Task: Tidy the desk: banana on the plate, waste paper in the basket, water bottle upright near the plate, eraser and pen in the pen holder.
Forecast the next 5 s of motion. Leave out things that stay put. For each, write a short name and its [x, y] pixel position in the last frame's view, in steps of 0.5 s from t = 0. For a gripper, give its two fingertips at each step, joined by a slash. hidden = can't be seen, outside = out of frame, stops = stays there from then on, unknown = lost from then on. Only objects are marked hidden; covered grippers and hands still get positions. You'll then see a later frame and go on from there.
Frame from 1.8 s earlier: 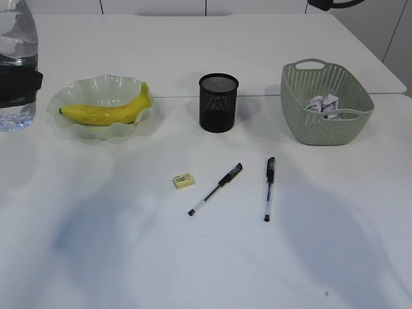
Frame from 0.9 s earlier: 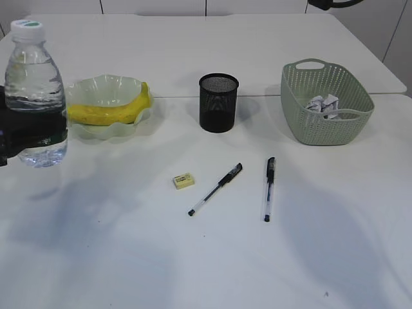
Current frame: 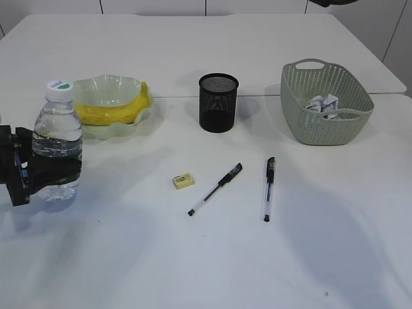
clear water bottle with green label: [58, 143] [66, 153] [72, 145] [78, 142] stops
robot's left gripper: [67, 146]/[76, 163] [74, 154]/[82, 169] [79, 146]/[87, 160] [90, 149]/[97, 163] [92, 150]/[99, 163] stops

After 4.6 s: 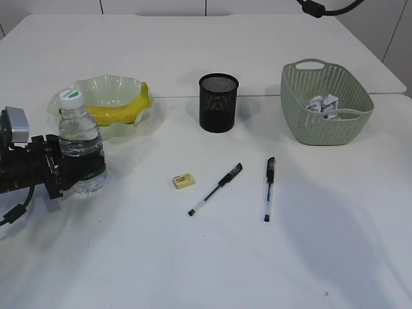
robot's left gripper: [92, 150]/[100, 164] [92, 152]/[100, 167] [91, 156]/[100, 171] [90, 158]/[100, 173] [91, 158]/[100, 172] [90, 159]/[100, 174] [90, 146]/[101, 161] [92, 131]/[103, 147] [86, 109]/[98, 127] [82, 84]/[94, 103] [65, 34]/[79, 55]

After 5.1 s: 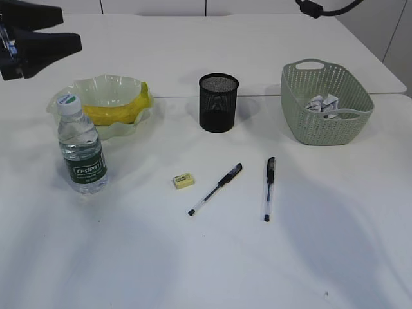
robot's left gripper: [57, 17]/[73, 39] outside outside outside outside outside outside outside outside outside outside
robot's right gripper: outside [236, 8]/[246, 5] [233, 21]/[242, 19] [227, 15]/[238, 19] [235, 24]/[247, 30] [231, 29]/[244, 34] [203, 63]/[217, 63] [208, 111]/[221, 110] [191, 134]/[205, 132] [185, 146]/[207, 142] [183, 170]/[205, 166]

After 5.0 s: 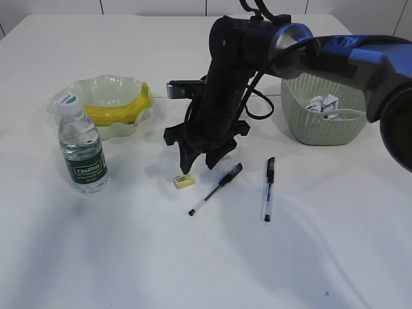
robot's right gripper: [181, 171]/[203, 166] [174, 172]/[196, 168] [166, 170]/[188, 167] [165, 179]/[187, 176] [165, 178]/[187, 176] [167, 179]/[189, 176] [167, 179]/[188, 175] [171, 184]/[192, 180] [168, 177]/[190, 173] [167, 175]/[189, 172] [164, 172]/[185, 169]

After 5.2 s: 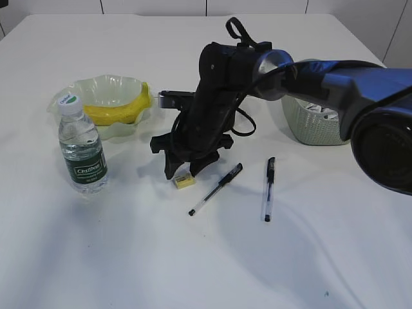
robot's right gripper: [164, 176]/[186, 173] [169, 185]/[190, 182] [169, 185]/[190, 182] [167, 185]/[189, 182] [169, 186]/[190, 183] [173, 189]/[193, 185] [170, 189]/[190, 186] [166, 184]/[187, 182] [167, 184]/[188, 181] [169, 184]/[189, 182] [171, 181]/[190, 178]

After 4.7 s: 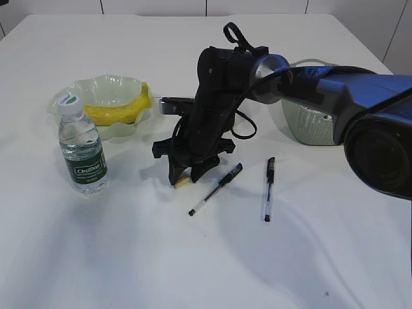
robot's right gripper: [170, 184]/[189, 182] [172, 168]/[191, 164] [169, 163]/[188, 159] [164, 168]/[184, 162] [169, 167]/[187, 161] [173, 166]/[190, 159] [174, 166]/[192, 158] [172, 167]/[189, 159] [172, 167]/[189, 159] [173, 171]/[190, 163] [173, 173]/[191, 165]

